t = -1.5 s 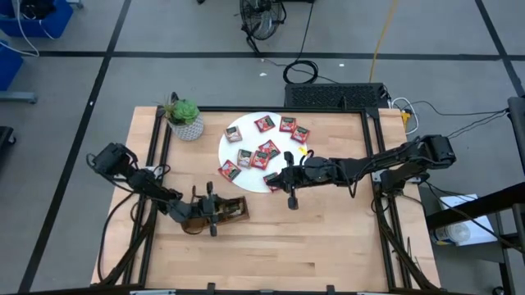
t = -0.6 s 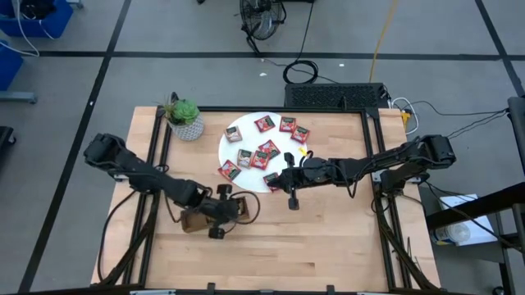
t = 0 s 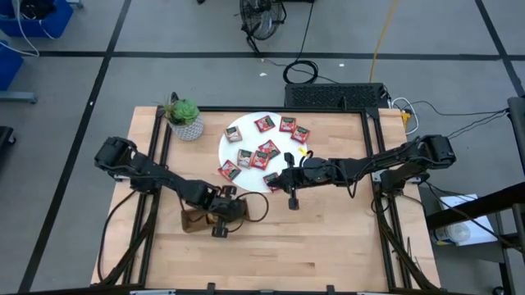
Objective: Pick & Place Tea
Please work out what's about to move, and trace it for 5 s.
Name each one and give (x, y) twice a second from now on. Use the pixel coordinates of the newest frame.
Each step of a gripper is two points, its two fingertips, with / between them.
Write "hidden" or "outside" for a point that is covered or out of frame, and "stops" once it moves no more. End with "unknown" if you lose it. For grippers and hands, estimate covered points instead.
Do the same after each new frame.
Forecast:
grey tea bag: (233, 134) (233, 134) (233, 134) hidden hidden hidden hidden hidden hidden (246, 158) (247, 158)
grey tea bag: (244, 158) (244, 158) (244, 158) (244, 158) (244, 158) (244, 158) (244, 159) hidden hidden (234, 158) (234, 158)
red tea bag: (260, 160) (260, 160) (260, 160) (260, 160) (260, 160) (260, 160) (258, 161) (253, 160) stops
red tea bag: (229, 170) (229, 170) (229, 170) (229, 170) (229, 170) (229, 171) (228, 171) hidden hidden (218, 170) (218, 170)
robot's left gripper: (236, 217)/(236, 217) (236, 209)/(236, 210) (236, 209)/(236, 209) (238, 197)/(238, 197) (233, 152)/(235, 157) (232, 130)/(236, 144) (229, 137)/(232, 146) (224, 138)/(224, 139) (241, 156)/(241, 157) (246, 161)/(246, 161) (250, 163)/(249, 164)
robot's right gripper: (266, 185)/(266, 185) (267, 187)/(267, 187) (267, 188)/(267, 188) (267, 188)/(267, 188) (267, 180)/(267, 180) (269, 175)/(269, 175) (272, 175)/(272, 175) (271, 175)/(271, 175) (272, 164)/(272, 164) (266, 160)/(266, 156) (254, 166)/(254, 157)

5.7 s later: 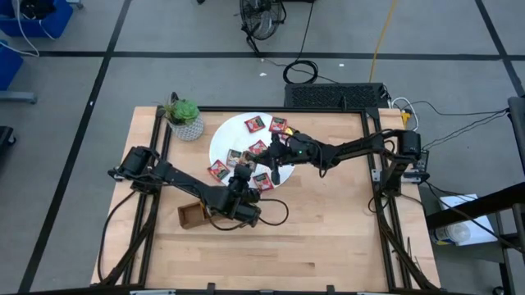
grey tea bag: (248, 159) (253, 170) (252, 182) (251, 182) (247, 185) (232, 196) (233, 198) stops
robot's left gripper: (250, 165)/(249, 165) (234, 165)/(236, 169) (244, 167)/(246, 175) (252, 169)/(253, 182) (255, 178)/(255, 179) (237, 207)/(237, 207) (242, 209)/(242, 210) (242, 206)/(242, 206) (238, 199)/(238, 199) (239, 207)/(239, 207) (237, 203)/(237, 204)
robot's right gripper: (252, 158)/(252, 158) (256, 167)/(256, 167) (255, 179)/(255, 179) (254, 181)/(254, 181) (253, 179)/(253, 179) (257, 183)/(257, 181) (254, 181)/(254, 180) (254, 186)/(254, 185) stops

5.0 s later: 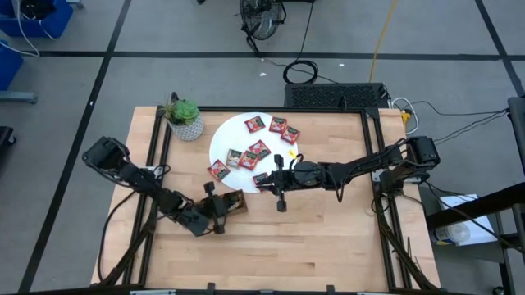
robot's left gripper: (237, 203)/(237, 204) (238, 194)/(241, 204) (237, 185)/(242, 199) (236, 206)/(236, 206) (236, 208)/(236, 208) (235, 210)/(235, 210) (237, 212)/(237, 212) (234, 204)/(234, 204) (233, 205)/(233, 207) (235, 199)/(235, 200) (228, 147)/(233, 156)

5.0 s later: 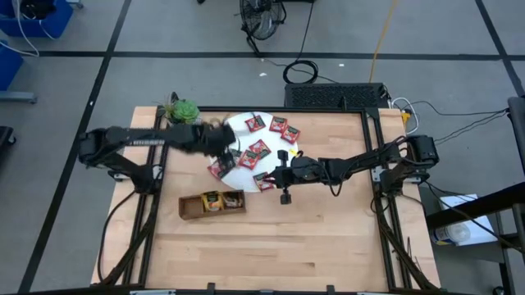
grey tea bag: (234, 157) (234, 158) (234, 160) (234, 162) (237, 159) (238, 175) (232, 188) (226, 198) (230, 201) stops
robot's left gripper: (228, 147)/(233, 156) (226, 147)/(233, 153) (227, 153)/(234, 159) (229, 154)/(235, 160) (235, 153)/(235, 153) (238, 160)/(238, 160) (226, 201)/(226, 201) (220, 196)/(220, 196) (226, 199)/(226, 199) (229, 201)/(229, 201) (229, 202)/(229, 204)
robot's right gripper: (261, 179)/(261, 178) (265, 171)/(265, 170) (265, 171)/(265, 170) (265, 171)/(265, 170) (264, 171)/(264, 170) (264, 167)/(264, 166) (260, 163)/(261, 162) stops

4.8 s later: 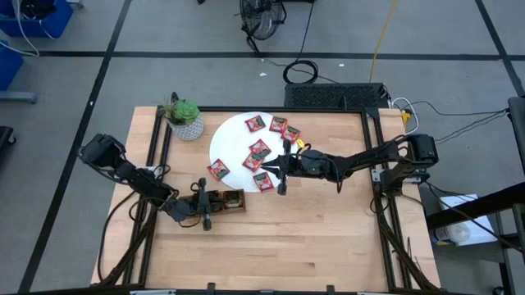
red tea bag: (253, 161) (253, 161) (253, 161) (253, 161) (253, 161) (253, 161) (253, 161) (253, 160) (251, 159) (244, 154) (243, 154)
robot's left gripper: (229, 203)/(229, 203) (230, 201)/(231, 206) (224, 183)/(225, 193) (212, 153)/(214, 161) (192, 120)/(198, 126) (187, 110)/(196, 118) stops
robot's right gripper: (259, 166)/(260, 165) (260, 166)/(260, 165) (261, 169)/(261, 168) (265, 172)/(265, 171) (282, 172)/(282, 168) (266, 191)/(264, 179) (262, 196)/(259, 186) (262, 189)/(261, 186) (259, 174)/(259, 174) (255, 176)/(255, 176) (256, 190)/(256, 190)

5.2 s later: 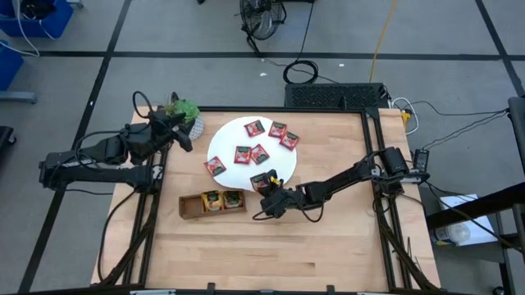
red tea bag: (260, 182) (261, 178) (258, 178) (259, 174) (262, 178) (266, 181) (270, 169) (269, 159) (261, 156) stops
red tea bag: (277, 129) (277, 128) (278, 134) (278, 139) (278, 140) (278, 138) (276, 129) (274, 123) stops
red tea bag: (290, 140) (290, 139) (290, 144) (290, 149) (290, 151) (290, 149) (288, 138) (287, 130) stops
red tea bag: (215, 166) (216, 166) (215, 169) (214, 172) (215, 170) (217, 165) (218, 160) stops
robot's left gripper: (188, 112)/(196, 118) (188, 112)/(196, 118) (188, 113)/(196, 119) (188, 113)/(196, 119) (188, 113)/(196, 119) (188, 113)/(196, 119) (188, 113)/(196, 119) (189, 114)/(197, 119) (237, 139)/(242, 146) (254, 151)/(258, 157) (256, 153)/(259, 158)
robot's right gripper: (257, 191)/(257, 191) (257, 188)/(257, 188) (256, 183)/(256, 183) (255, 182)/(255, 182) (256, 194)/(256, 193) (264, 188)/(264, 188) (271, 173)/(271, 173) (268, 164)/(268, 164) (256, 166)/(256, 166) stops

